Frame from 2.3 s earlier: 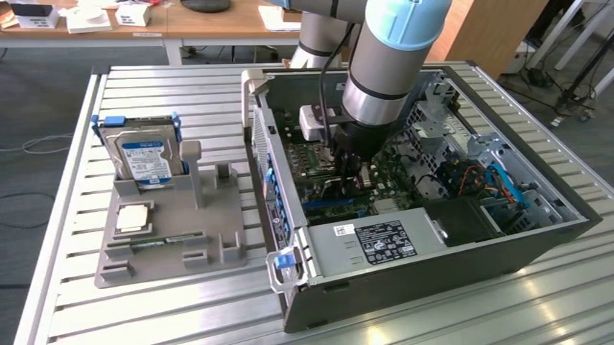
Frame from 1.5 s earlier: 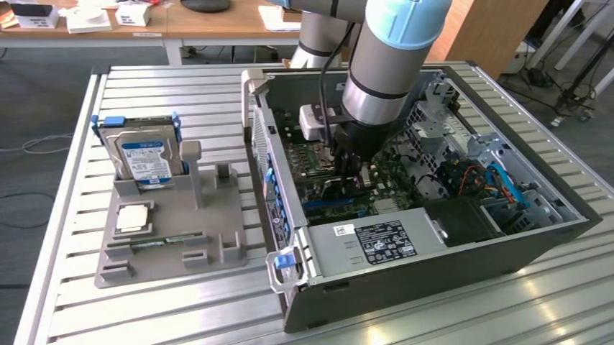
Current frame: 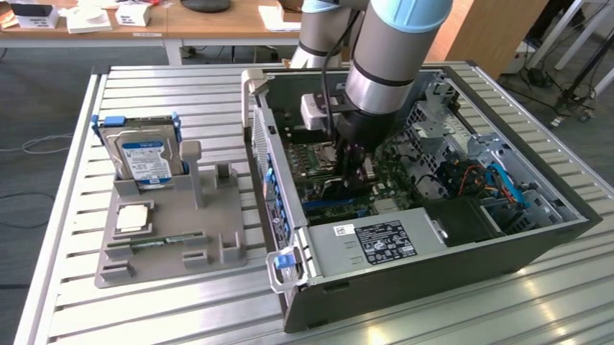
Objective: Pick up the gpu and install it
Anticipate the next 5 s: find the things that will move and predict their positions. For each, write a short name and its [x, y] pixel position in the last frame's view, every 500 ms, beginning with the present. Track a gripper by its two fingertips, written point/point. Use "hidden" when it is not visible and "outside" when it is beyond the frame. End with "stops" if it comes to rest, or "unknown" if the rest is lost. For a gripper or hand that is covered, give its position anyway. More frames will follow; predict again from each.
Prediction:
black robot gripper: [348, 189]/[345, 177] [349, 185]/[346, 173] [349, 181]/[346, 169] [350, 178]/[346, 165] [350, 174]/[347, 162] [351, 172]/[347, 160] [352, 170]/[348, 158] [352, 168]/[349, 155] stops

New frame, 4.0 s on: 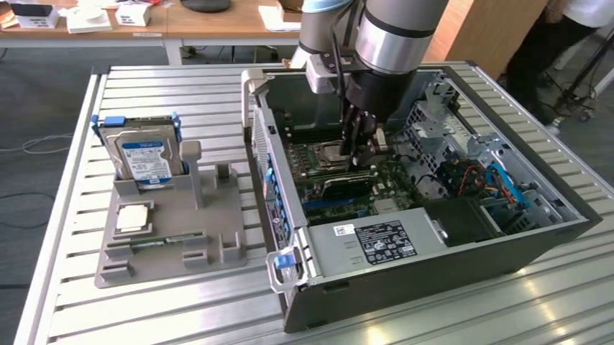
black robot gripper: [353, 166]/[349, 153] [353, 165]/[349, 154] [352, 164]/[350, 156] [352, 163]/[350, 157] [352, 162]/[350, 158] [351, 162]/[350, 160] [351, 162]/[350, 160] [351, 163]/[350, 161] [350, 164]/[349, 162] [349, 167]/[348, 165] [347, 170]/[346, 168]

